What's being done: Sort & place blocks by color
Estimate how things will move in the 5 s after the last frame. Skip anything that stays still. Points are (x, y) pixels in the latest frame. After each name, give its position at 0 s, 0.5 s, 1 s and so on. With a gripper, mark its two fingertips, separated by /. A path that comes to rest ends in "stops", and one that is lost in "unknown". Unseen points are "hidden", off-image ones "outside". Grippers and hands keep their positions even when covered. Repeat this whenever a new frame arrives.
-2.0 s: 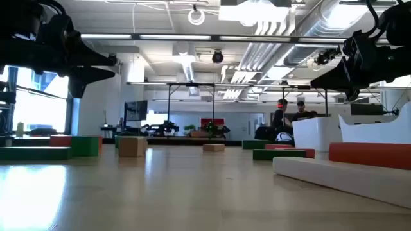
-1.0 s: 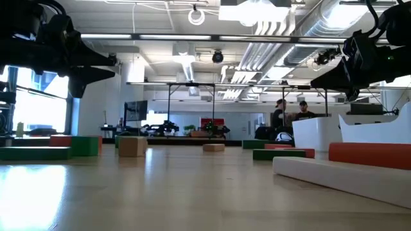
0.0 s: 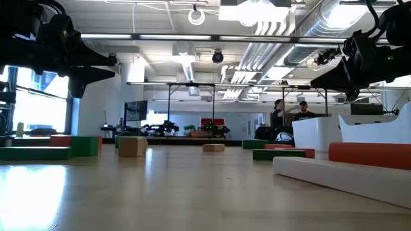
robot's left gripper: (115, 74)/(114, 65) (115, 74)/(114, 65) (115, 74)/(114, 65) (115, 74)/(114, 65) (115, 74)/(114, 65) (115, 74)/(114, 65) (115, 74)/(114, 65) (116, 74)/(113, 64) (116, 52)/(111, 39) (124, 51)/(122, 38) (140, 53)/(142, 40)

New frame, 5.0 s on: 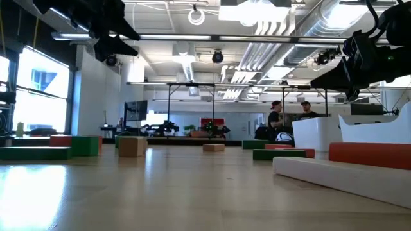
robot's left gripper: (140, 53)/(142, 40) (158, 45)/(160, 27) (167, 12)/outside (150, 50)/(158, 37) (146, 87)/(156, 81) (140, 112)/(152, 111) (133, 130)/(145, 131) (130, 140)/(142, 142) (131, 140)/(142, 143) (124, 152)/(134, 155) (129, 152)/(135, 154)

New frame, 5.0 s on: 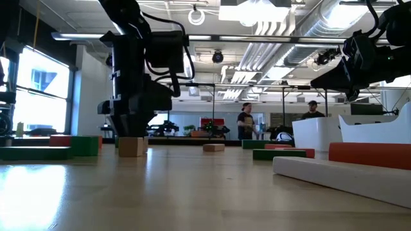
wooden cube: (138, 145) (162, 135) (214, 98) (247, 56) (257, 31) (258, 23) (260, 20) (270, 12) (272, 8) (272, 8) (272, 1)
robot's left gripper: (129, 152)/(135, 154) (146, 149)/(152, 148) (220, 106)/(228, 97) (251, 64)/(258, 51) (261, 39)/(265, 24) (260, 34)/(262, 19) (260, 34)/(263, 19) (277, 18)/(281, 2) (277, 18)/(282, 4) (277, 18)/(281, 4) (280, 4)/outside
robot's right gripper: (311, 85)/(311, 85) (311, 85)/(311, 85) (311, 85)/(311, 85) (311, 85)/(311, 85) (310, 81)/(310, 81) (310, 81)/(310, 81) (310, 81)/(310, 81) (310, 63)/(310, 66) (318, 17)/(316, 21) outside/(319, 10) outside

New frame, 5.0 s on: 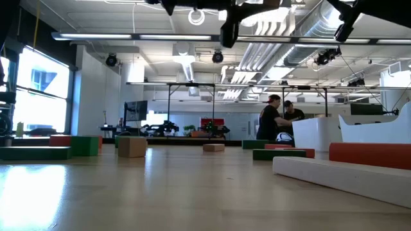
wooden cube: (272, 1) hidden hidden (261, 0) stops
robot's left gripper: (280, 4)/outside outside outside outside (267, 5)/outside (266, 7)/outside (266, 8)/outside stops
robot's right gripper: outside outside outside outside/(252, 0) outside/(252, 3) outside/(253, 4) outside/(254, 6) outside/(255, 10) stops

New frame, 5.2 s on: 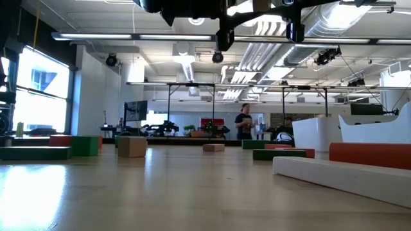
wooden cube: (262, 3) (263, 4) (265, 8) (269, 20) (282, 48) (300, 73) (310, 84) (321, 89) (331, 95) (334, 106) hidden
robot's left gripper: (266, 11)/outside (265, 14)/outside (261, 17)/outside (252, 34)/(255, 8) (245, 49)/(249, 25) (242, 64)/(250, 46) (239, 67)/(249, 52) (236, 70)/(247, 56) (236, 71)/(247, 57) (227, 79)/(239, 67) (222, 84)/(233, 74)
robot's right gripper: outside/(255, 12) (255, 1)/(256, 13) (256, 4)/(257, 17) (259, 16)/(261, 27) (270, 46)/(274, 56) (287, 72)/(293, 78) (299, 84)/(306, 89) (314, 92)/(322, 95) (319, 95)/(327, 96) (323, 108)/(330, 108) (327, 116)/(335, 115)

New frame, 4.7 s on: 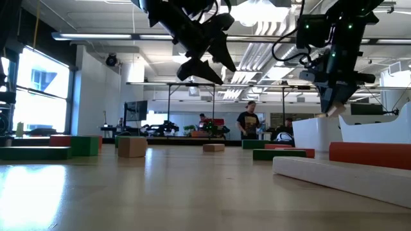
green block: (127, 142) (127, 142) (127, 142) (127, 142) (127, 142) (127, 142) (127, 142) (135, 135) (142, 129) (162, 104) (188, 76)
robot's left gripper: (223, 83)/(234, 72) (219, 86)/(229, 77) (176, 103)/(185, 100) (147, 102)/(153, 104) (140, 107)/(146, 110) (133, 125)/(137, 129) (126, 138)/(129, 144) (126, 145)/(127, 147) (141, 133)/(142, 133) (159, 109)/(161, 107) (189, 84)/(191, 78)
robot's right gripper: (325, 113)/(332, 112) (326, 116)/(337, 115) (315, 114)/(329, 114) (294, 70)/(305, 74) (289, 48)/(299, 54) (290, 48)/(300, 54) (289, 48)/(300, 54) (289, 48)/(299, 54) (282, 36)/(292, 47) (267, 1)/(274, 18) outside

